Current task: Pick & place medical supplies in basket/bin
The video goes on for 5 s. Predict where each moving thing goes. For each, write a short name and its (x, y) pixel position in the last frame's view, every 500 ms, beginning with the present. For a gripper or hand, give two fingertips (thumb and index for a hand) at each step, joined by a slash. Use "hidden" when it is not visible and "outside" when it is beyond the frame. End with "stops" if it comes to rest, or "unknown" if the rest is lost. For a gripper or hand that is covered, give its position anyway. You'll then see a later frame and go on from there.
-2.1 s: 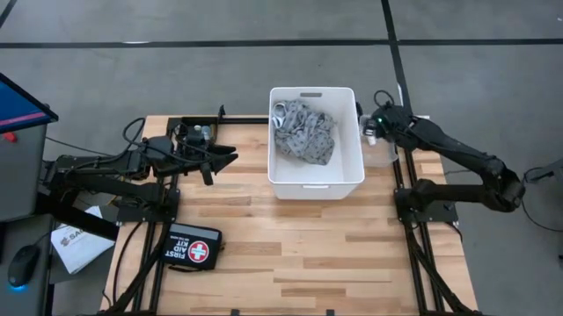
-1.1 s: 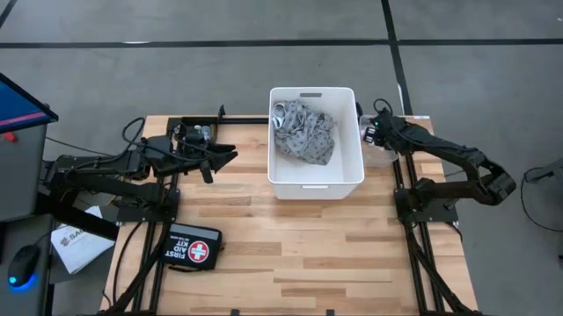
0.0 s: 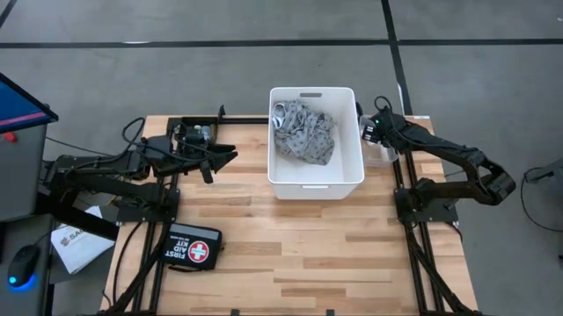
robot's left gripper: (235, 146)/(237, 152) (235, 146)/(237, 152) (235, 147)/(237, 152) (237, 153)/(238, 161) (224, 167)/(223, 173) (215, 178)/(215, 178) (217, 189)/(217, 189) (221, 191)/(221, 191) (222, 189)/(222, 189) stops
robot's right gripper: (376, 135)/(387, 138) (377, 126)/(386, 128) (367, 113)/(373, 112) (355, 134)/(353, 131) (356, 141)/(353, 138) (364, 139)/(359, 136) (360, 140)/(355, 137) (359, 137)/(354, 135) (351, 141)/(347, 138) (329, 147)/(329, 141) (336, 158)/(337, 151)

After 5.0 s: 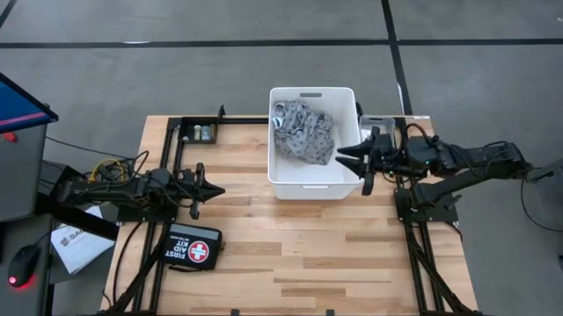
robot's right gripper: (336, 158)/(337, 151) (351, 179)/(350, 171) (363, 182)/(362, 175) (368, 181)/(367, 176) (361, 180)/(361, 175) (357, 183)/(357, 177) (362, 193)/(360, 188) (359, 203)/(357, 199) (356, 199)/(355, 195) (354, 191)/(354, 186) (354, 186)/(354, 181)

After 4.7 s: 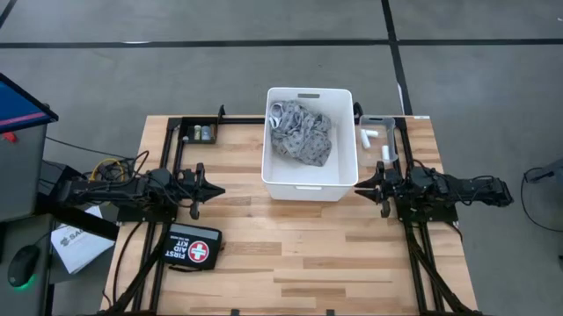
gloved hand: outside outside outside outside (340, 253)/(333, 247) outside outside outside (10, 262)/(26, 252) stops

